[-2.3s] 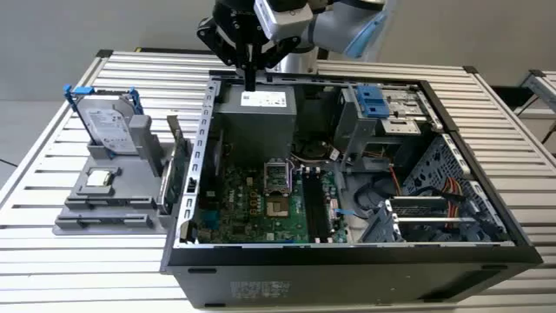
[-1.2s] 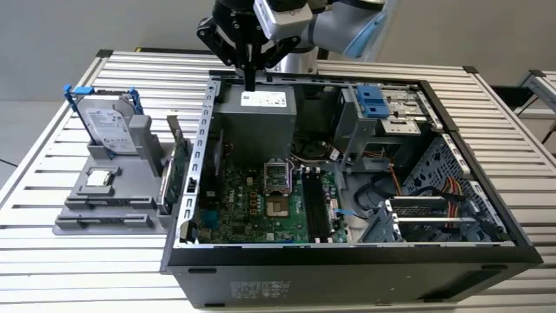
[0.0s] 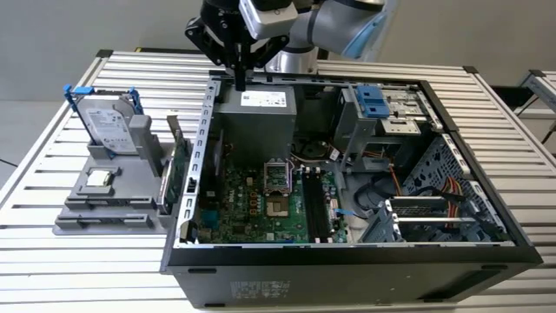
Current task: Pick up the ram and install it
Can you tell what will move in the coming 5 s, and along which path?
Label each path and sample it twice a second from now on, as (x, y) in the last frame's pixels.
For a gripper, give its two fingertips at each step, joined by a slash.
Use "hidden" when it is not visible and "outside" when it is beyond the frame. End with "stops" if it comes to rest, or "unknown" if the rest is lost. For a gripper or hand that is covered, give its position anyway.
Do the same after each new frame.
gripper: (241, 87)/(241, 87) (237, 87)/(237, 87) (233, 87)/(233, 87) (229, 87)/(229, 87) (225, 87)/(225, 87) (221, 87)/(221, 87) (218, 86)/(218, 86) (214, 86)/(214, 86) (211, 86)/(211, 86) (207, 86)/(207, 86) (205, 86)/(205, 86)

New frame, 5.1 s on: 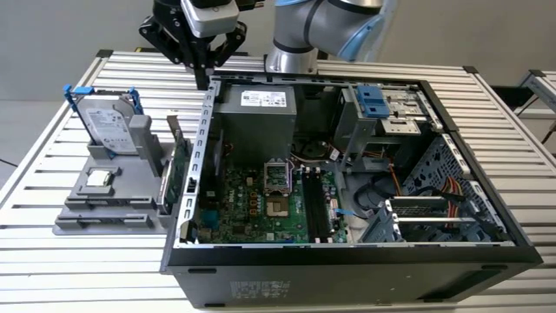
gripper: (205, 86)/(205, 86) (203, 86)/(203, 86) (201, 86)/(201, 86) (199, 86)/(199, 86) (198, 86)/(198, 86) (196, 87)/(196, 87) (194, 87)/(194, 87) (193, 87)/(193, 87) stops

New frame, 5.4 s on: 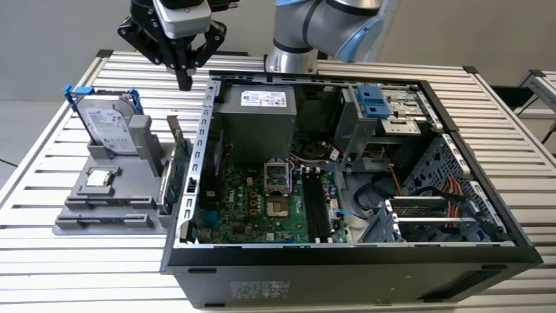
gripper: (187, 87)/(187, 87) (183, 87)/(183, 87) (179, 86)/(179, 86) (177, 86)/(177, 86) (171, 86)/(171, 86) (166, 86)/(166, 86) (161, 86)/(161, 86) (157, 86)/(157, 86) (152, 86)/(152, 86) (148, 86)/(148, 86) (143, 86)/(143, 86)

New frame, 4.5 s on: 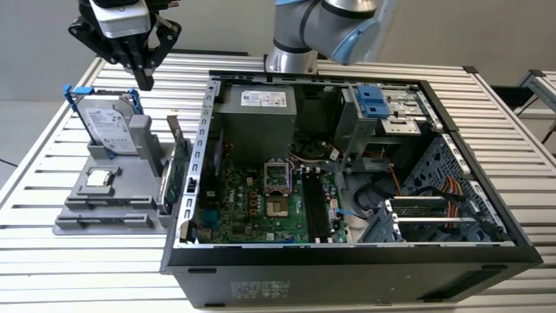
gripper: (148, 86)/(148, 86) (143, 86)/(143, 86) (139, 86)/(139, 86) (135, 87)/(135, 87) (130, 87)/(130, 87) (125, 87)/(125, 87) (121, 87)/(121, 87) (117, 87)/(117, 87) (113, 86)/(113, 86) (110, 87)/(110, 87) (107, 87)/(107, 87)

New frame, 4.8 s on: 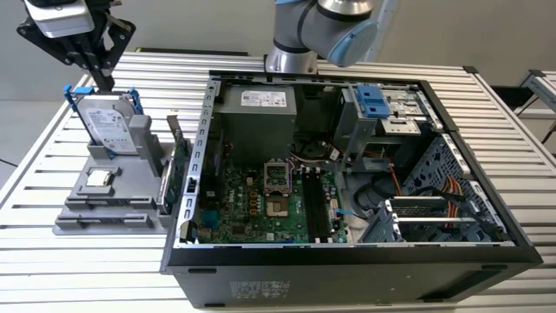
gripper: (108, 87)/(108, 87) (105, 87)/(105, 87) (102, 87)/(102, 87) (97, 87)/(97, 87) (93, 87)/(93, 87) (89, 86)/(89, 86) (86, 86)/(86, 86) (83, 86)/(83, 86) stops

